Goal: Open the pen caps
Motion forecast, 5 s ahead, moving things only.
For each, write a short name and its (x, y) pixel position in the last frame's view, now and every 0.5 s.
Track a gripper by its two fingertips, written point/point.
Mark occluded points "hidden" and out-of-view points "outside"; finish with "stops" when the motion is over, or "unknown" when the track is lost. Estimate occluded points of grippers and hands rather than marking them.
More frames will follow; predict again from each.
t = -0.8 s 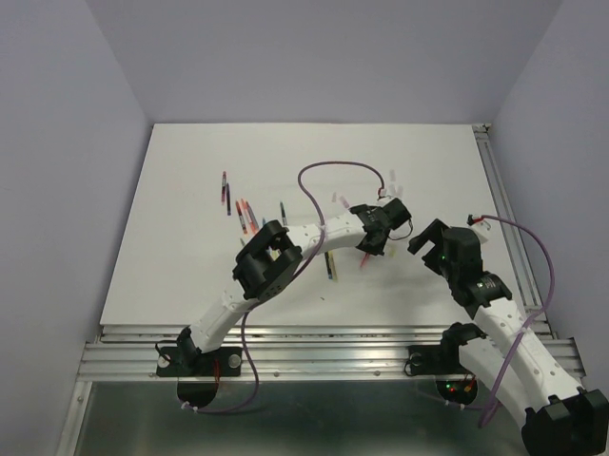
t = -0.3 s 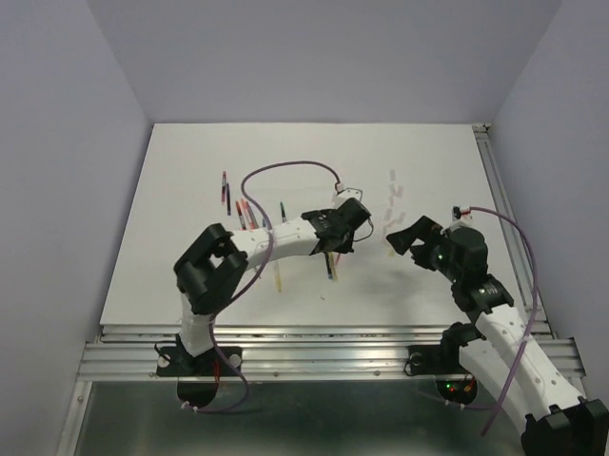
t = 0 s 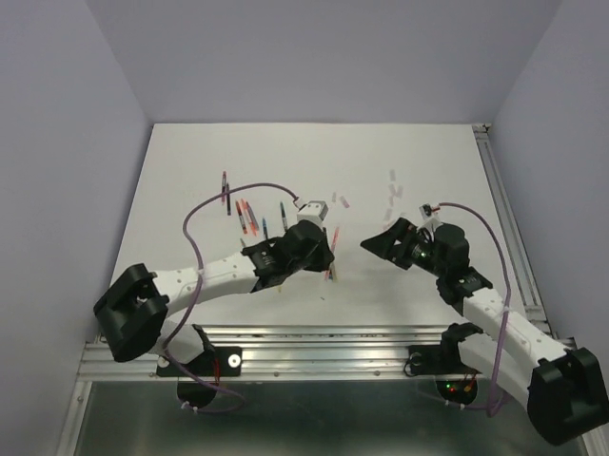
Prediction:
pink highlighter pen: (332, 253) (324, 264) (324, 264) (324, 264) (334, 255) (346, 244) (348, 248) (342, 261) (325, 289) (317, 282) (313, 274)
translucent pink pen cap: (337, 233) (328, 240) (328, 240) (328, 240) (340, 233) (354, 222) (356, 226) (347, 240) hidden (375, 239) (374, 240)
translucent pink pen cap: (327, 274) (321, 287) (321, 287) (321, 287) (329, 276) (338, 266) (342, 271) (337, 282) (322, 310) (316, 304) (314, 297)
robot's left gripper: (331, 256)/(332, 256) (324, 268)/(324, 268) (324, 269)/(325, 269) (324, 269)/(324, 270) (318, 268)/(318, 268) (320, 293)/(320, 293) (328, 265)/(350, 270) (349, 261)/(349, 261) (328, 289)/(328, 289) (320, 276)/(321, 276) (317, 274)/(318, 274)
robot's right gripper: (360, 244)/(374, 251) (327, 247)/(342, 250) (319, 237)/(326, 238) (325, 236)/(326, 236) (327, 237)/(327, 238) (363, 209)/(364, 210) (348, 230)/(349, 230) (346, 233)/(347, 233) (369, 198)/(370, 198) (376, 233)/(378, 233) (374, 233)/(382, 236)

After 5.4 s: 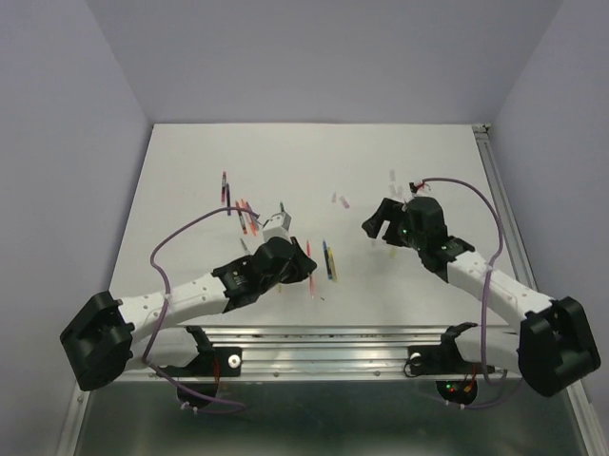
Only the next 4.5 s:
pink highlighter pen: (310, 269) (314, 252) (315, 247) (315, 245) (276, 199) (284, 235) (289, 256) (291, 258) stops
translucent pink pen cap: (312, 292) (319, 273) (320, 267) (320, 265) hidden hidden hidden hidden (361, 268) (361, 268)
robot's left gripper: (312, 263)/(314, 263) (316, 246)/(318, 245) (318, 245)/(319, 244) (317, 241)/(318, 241) (277, 197)/(278, 197) (291, 229)/(292, 228) (286, 254)/(287, 253) (278, 259)/(292, 255) (259, 232)/(288, 222) (212, 243)/(238, 223)
robot's right gripper: (361, 226)/(384, 232) (327, 277)/(342, 271) (312, 274)/(322, 271) (312, 274)/(312, 274) (321, 316)/(322, 315) (362, 284)/(363, 284) (365, 270)/(367, 271) (363, 262)/(374, 264) (370, 240)/(400, 249) (393, 241)/(423, 254)

